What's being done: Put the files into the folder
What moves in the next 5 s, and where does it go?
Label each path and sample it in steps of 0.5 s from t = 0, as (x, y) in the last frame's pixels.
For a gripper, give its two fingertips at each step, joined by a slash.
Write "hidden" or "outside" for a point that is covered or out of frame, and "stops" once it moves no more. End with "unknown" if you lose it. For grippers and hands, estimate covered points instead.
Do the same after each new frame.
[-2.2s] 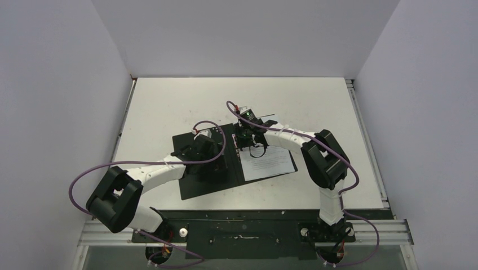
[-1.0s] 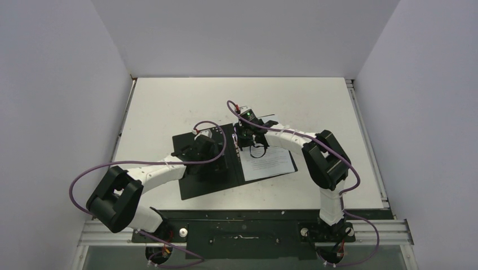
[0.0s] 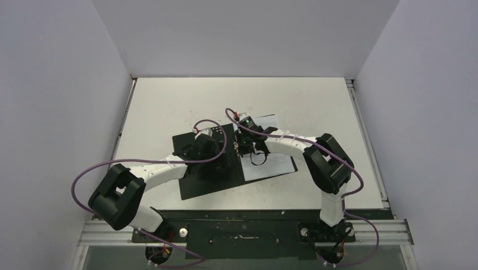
robot's left gripper: (209, 167)/(229, 162) (208, 167)/(228, 163) (198, 173)/(220, 169) (195, 179)/(216, 176) (196, 178)/(217, 174) (197, 177)/(218, 172) (199, 175)/(219, 169) (200, 174)/(220, 167) (201, 172)/(221, 164) stops
robot's right gripper: (239, 151)/(241, 150) (237, 144)/(242, 142) (231, 144)/(235, 143) (232, 148)/(236, 147) (234, 150)/(236, 148) (235, 152)/(237, 151) (239, 154)/(240, 153) (240, 155)/(242, 155) stops

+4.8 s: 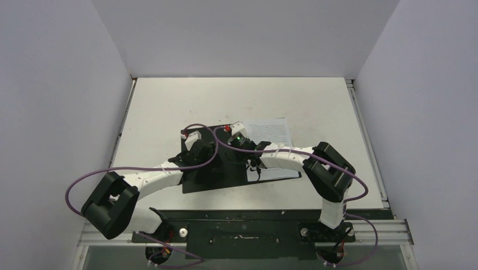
grey folder with black interior: (239, 155) (239, 155) (239, 155) (240, 156) (240, 156) (240, 157) (238, 161) (238, 163) (237, 165) stops
white printed paper sheets: (270, 150) (270, 150) (270, 150) (272, 152) (273, 153) (272, 154) (269, 159) (269, 163) stops
robot's left gripper: (202, 171)/(221, 163) (203, 170)/(221, 162) (203, 169)/(222, 161) (205, 168)/(222, 159) (208, 165)/(225, 156) (208, 166)/(224, 157) (205, 169)/(222, 160) (205, 169)/(222, 160) (205, 171)/(222, 161) (197, 183)/(215, 173) (191, 179)/(210, 171)
robot's right gripper: (243, 156)/(244, 155) (243, 157)/(245, 156) (244, 158)/(245, 157) (246, 160)/(247, 160) (247, 162)/(248, 162) (244, 161)/(246, 161) (241, 164)/(243, 163) (239, 166)/(242, 166) (237, 155)/(246, 154) (240, 157)/(252, 155) (233, 166)/(242, 163)

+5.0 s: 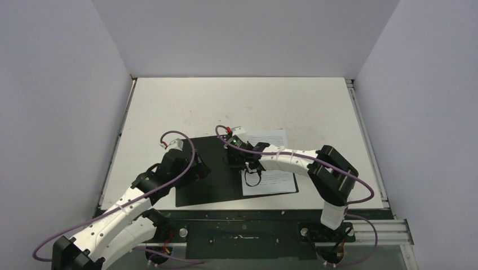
grey folder with black interior: (235, 167) (235, 167) (235, 167) (239, 166) (249, 162) (253, 155) (257, 148) (255, 147) (251, 150) (243, 156) (232, 164)
white printed paper sheets: (266, 162) (266, 162) (266, 162) (270, 159) (282, 154) (288, 148) (294, 142) (293, 142) (288, 147) (274, 157) (257, 168)
robot's left gripper: (191, 179)/(210, 170) (188, 180)/(208, 172) (188, 180)/(207, 172) (187, 179)/(207, 171) (183, 177)/(202, 167) (185, 170)/(201, 159) (199, 165)/(207, 154) (206, 157)/(207, 154) (205, 156)/(205, 156) (197, 163)/(197, 162) (188, 161)/(188, 161)
robot's right gripper: (233, 165)/(242, 163) (235, 163)/(241, 161) (236, 163)/(240, 162) (238, 162)/(240, 161) (252, 155)/(255, 155) (268, 141)/(270, 141) (271, 137)/(273, 137) (268, 139)/(270, 139) (264, 144)/(266, 144) (254, 146)/(265, 144) (264, 147)/(283, 146)

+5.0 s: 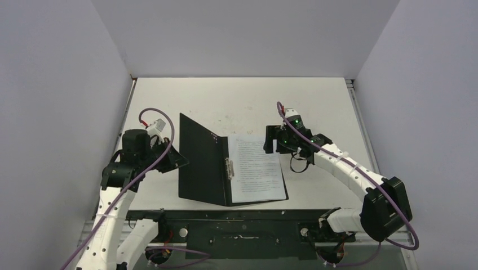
white printed paper sheets: (256, 169) (251, 169) (246, 170) (241, 171) (238, 172) (237, 172) hidden hidden hidden hidden hidden
robot's left gripper: (187, 161)/(188, 161) (181, 163)/(182, 163) (181, 159)/(181, 159) (190, 156)/(198, 154) (222, 153)/(234, 150) (245, 153)/(257, 151) (233, 149)/(249, 148) (200, 159)/(218, 152) (199, 178)/(215, 169) (206, 177)/(222, 168) (212, 167)/(227, 159)
robot's right gripper: (265, 148)/(283, 146) (265, 164)/(283, 165) (259, 166)/(274, 168) (253, 167)/(267, 169) (252, 169)/(266, 171) (267, 168)/(284, 171) (275, 164)/(293, 167) (266, 167)/(284, 169) (254, 172)/(271, 174) (249, 166)/(264, 170) (253, 154)/(268, 160)

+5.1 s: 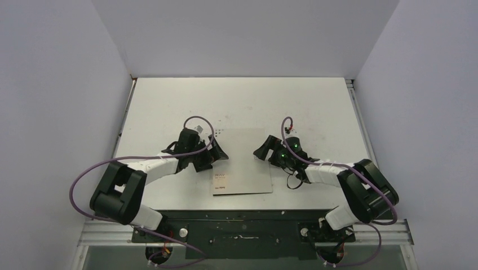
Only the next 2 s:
robot's left gripper: (213, 166)/(228, 157) (216, 159)/(230, 149) (211, 154)/(227, 145) (200, 141)/(218, 134) (186, 137)/(206, 135)
robot's right gripper: (254, 153)/(269, 159) (257, 147)/(271, 153) (263, 148)/(280, 154) (276, 135)/(295, 137) (289, 134)/(310, 134)

